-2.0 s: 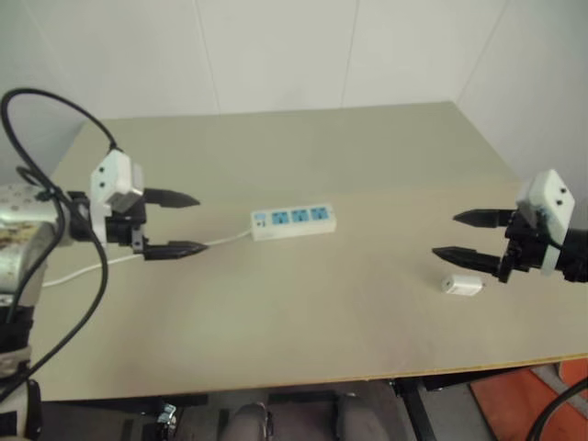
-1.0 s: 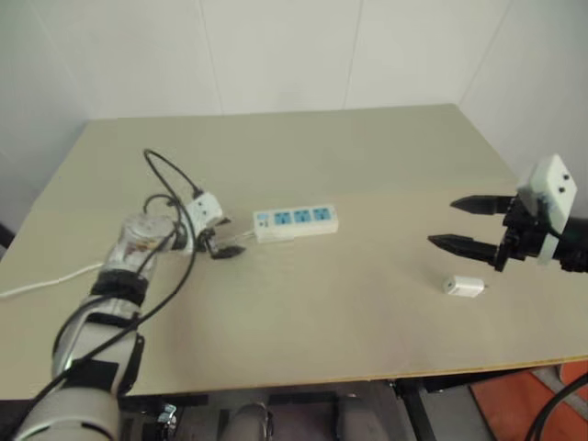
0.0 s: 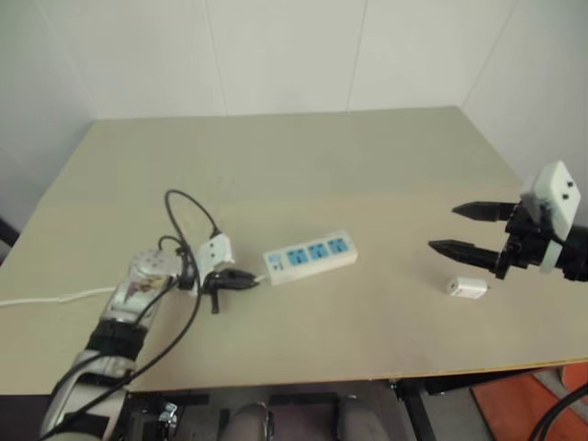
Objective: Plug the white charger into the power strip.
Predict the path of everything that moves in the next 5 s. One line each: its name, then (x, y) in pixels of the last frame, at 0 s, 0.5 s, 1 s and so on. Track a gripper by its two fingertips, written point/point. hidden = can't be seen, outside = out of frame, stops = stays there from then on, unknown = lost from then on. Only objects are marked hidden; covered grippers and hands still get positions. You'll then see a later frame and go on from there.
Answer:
white power strip with blue sockets: (311, 257) (311, 262) (311, 262) (311, 262) (311, 262) (310, 261) (312, 267) (318, 279) (323, 290) stops
left gripper: (256, 277)/(259, 284) (260, 262)/(263, 280) (272, 222)/(280, 258) (288, 239)/(293, 275) (290, 246)/(296, 282) (287, 248)/(294, 283) (285, 253)/(293, 284) (290, 262)/(296, 295) (295, 271)/(300, 306) stops
right gripper: (451, 210)/(428, 243) (450, 209)/(427, 241) (452, 211)/(429, 243) (456, 207)/(431, 238) (456, 207)/(431, 238) (455, 204)/(430, 235) (456, 211)/(434, 243) (460, 234)/(445, 268) (463, 257)/(456, 292) (459, 263)/(452, 294) (452, 270)/(446, 296)

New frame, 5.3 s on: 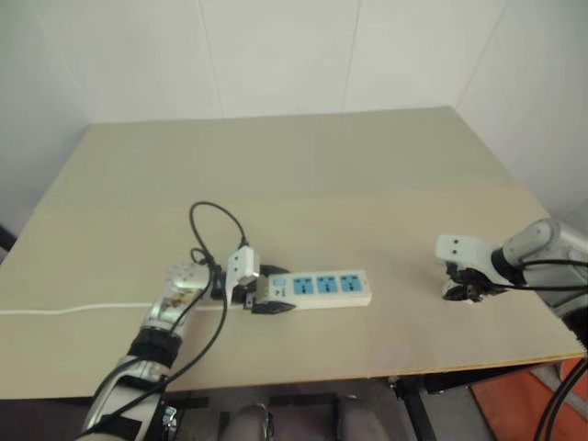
white charger: (461, 291) (382, 248) (314, 241) (297, 254) (297, 258) (295, 260) (293, 262) (292, 264) (298, 267) (301, 270) (297, 271)
right gripper: (447, 274)/(442, 297) (374, 234)/(365, 250) (309, 228)/(299, 241) (292, 241)/(282, 254) (291, 245)/(282, 259) (289, 247)/(280, 262) (288, 249)/(279, 264) (287, 251)/(277, 266) (293, 254)/(284, 270) (296, 257)/(288, 274) (291, 259)/(284, 276)

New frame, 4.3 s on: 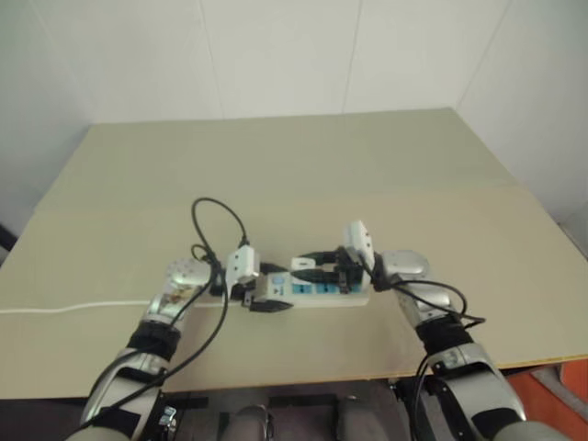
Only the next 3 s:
left gripper: (288, 270)/(293, 305) (285, 271)/(289, 306) (282, 271)/(287, 306) (281, 272)/(285, 306) (268, 267)/(269, 305) (227, 246)/(227, 289) (221, 245)/(222, 287)
right gripper: (299, 256)/(289, 273) (293, 258)/(285, 275) (288, 260)/(283, 281) (290, 260)/(287, 295) (312, 257)/(310, 292) (404, 245)/(397, 282) (437, 247)/(425, 285)

